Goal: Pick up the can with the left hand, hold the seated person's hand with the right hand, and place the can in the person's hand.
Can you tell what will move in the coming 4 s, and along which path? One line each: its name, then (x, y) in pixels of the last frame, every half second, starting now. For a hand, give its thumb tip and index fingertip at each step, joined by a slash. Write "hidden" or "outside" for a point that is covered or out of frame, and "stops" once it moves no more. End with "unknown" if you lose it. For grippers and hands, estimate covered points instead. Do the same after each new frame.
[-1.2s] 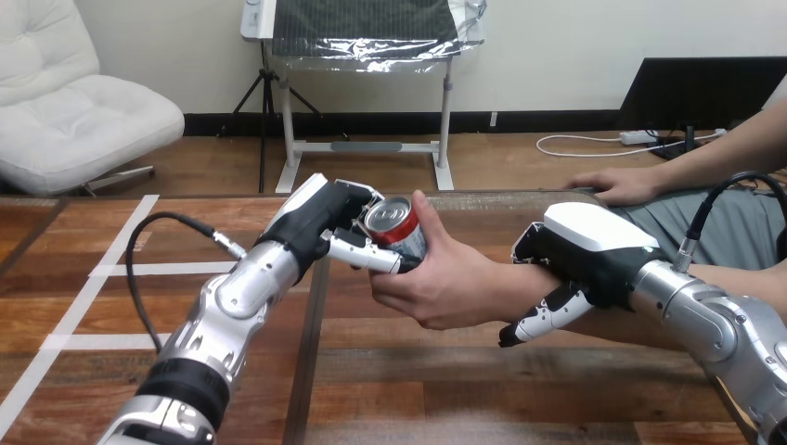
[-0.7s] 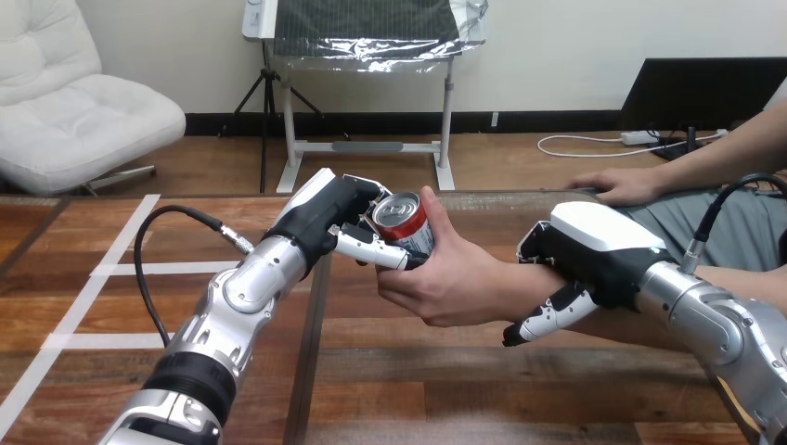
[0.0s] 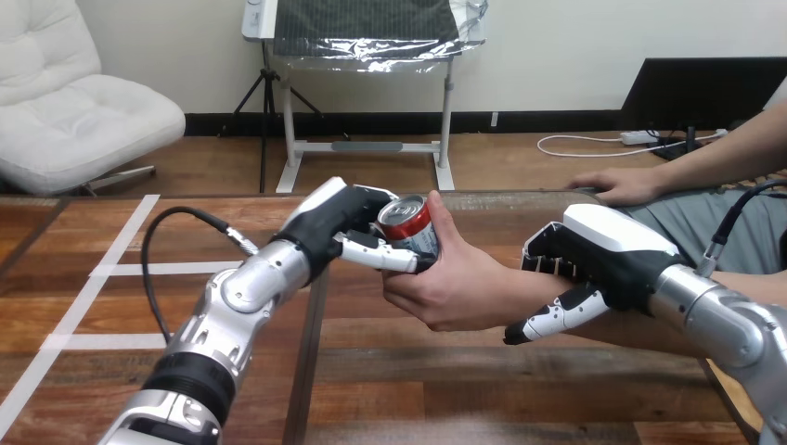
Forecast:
red and silver can: (411, 230) (418, 218) (418, 229) (423, 233) (426, 236) (427, 234) (429, 233) (435, 230) (439, 229)
left robot hand: (434, 261)/(407, 207) (441, 246)/(409, 204) (453, 218)/(416, 203) (436, 209)/(416, 201) (410, 210)/(405, 208) (375, 226)/(379, 223) (356, 241)/(363, 227) (310, 273)/(330, 245) (272, 299)/(304, 261)
right robot hand: (507, 337)/(526, 266) (489, 325)/(503, 256) (488, 321)/(494, 257) (492, 320)/(493, 257) (502, 307)/(495, 244) (522, 278)/(504, 215) (552, 258)/(522, 195) (583, 263)/(533, 194) (603, 275)/(537, 202)
person's left hand: (433, 191)/(385, 275) (446, 178)/(390, 252) (445, 188)/(390, 256) (451, 192)/(393, 252) (454, 194)/(396, 250) (456, 193)/(399, 250) (459, 191)/(401, 247) (464, 189)/(406, 245) (469, 188)/(409, 243)

